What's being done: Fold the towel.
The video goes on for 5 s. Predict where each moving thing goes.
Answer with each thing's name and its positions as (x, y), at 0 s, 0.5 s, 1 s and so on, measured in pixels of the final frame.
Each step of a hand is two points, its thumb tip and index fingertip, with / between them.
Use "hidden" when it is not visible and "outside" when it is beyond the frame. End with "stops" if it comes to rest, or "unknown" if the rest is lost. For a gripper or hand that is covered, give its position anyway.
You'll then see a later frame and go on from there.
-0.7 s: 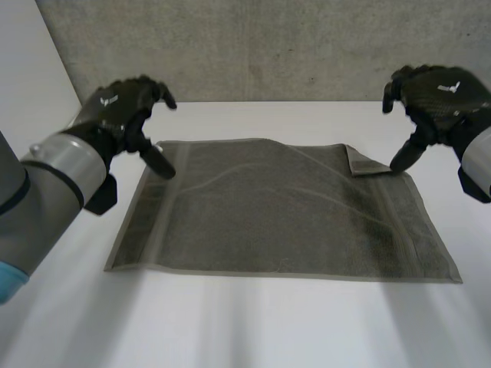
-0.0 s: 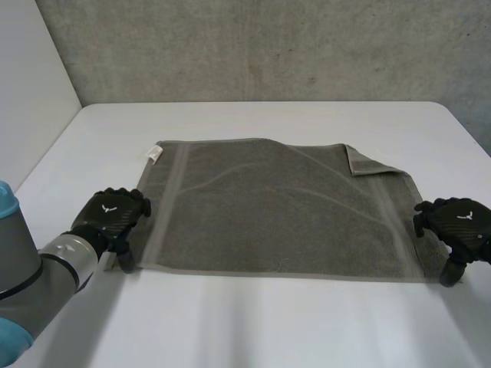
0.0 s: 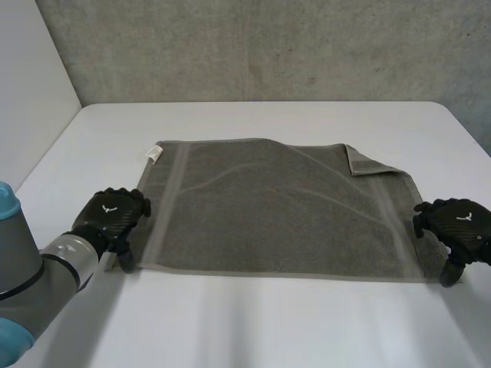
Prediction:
gray towel: (281, 210) (281, 210) (281, 210) (282, 209) (280, 205) (277, 194) (279, 195) (285, 206) (290, 217) stops
left robot hand: (129, 270)/(147, 215) (137, 273)/(154, 220) (140, 264)/(152, 226) (141, 252)/(149, 233) (141, 246)/(147, 235) (136, 222)/(141, 213) (141, 222)/(149, 206) (155, 249)/(169, 220) (169, 277)/(189, 233) (168, 281)/(190, 238) (174, 285)/(191, 240)
right robot hand: (446, 284)/(419, 236) (444, 282)/(420, 236) (441, 284)/(418, 236) (437, 285)/(415, 238) (432, 257)/(419, 231) (439, 208)/(433, 197) (435, 188)/(429, 177) (418, 188)/(411, 178) (401, 189)/(393, 179) (398, 191)/(388, 181) (398, 194)/(386, 184)

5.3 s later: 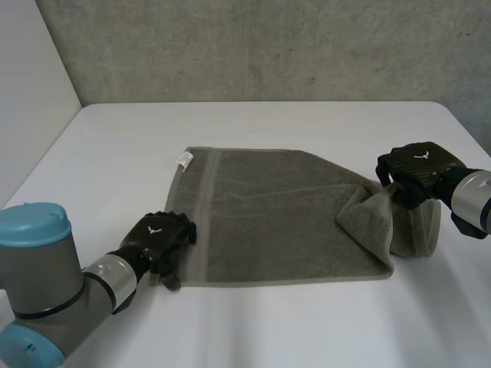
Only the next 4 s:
gray towel: (292, 219) (292, 219) (292, 219) (291, 219) (291, 220) (290, 214) (289, 198) (288, 183) (288, 173)
left robot hand: (175, 287)/(193, 242) (176, 285)/(186, 245) (171, 267)/(176, 241) (166, 272)/(174, 243) (162, 283)/(176, 246) (153, 269)/(168, 232) (136, 219)/(146, 190) (120, 169)/(125, 148) (110, 139)/(112, 123)
right robot hand: (397, 195)/(386, 186) (395, 198)/(384, 188) (394, 200)/(384, 190) (393, 202)/(383, 192) (391, 204)/(381, 195) (401, 193)/(391, 184) (426, 163)/(416, 153) (451, 133)/(441, 121) (466, 115)/(456, 103)

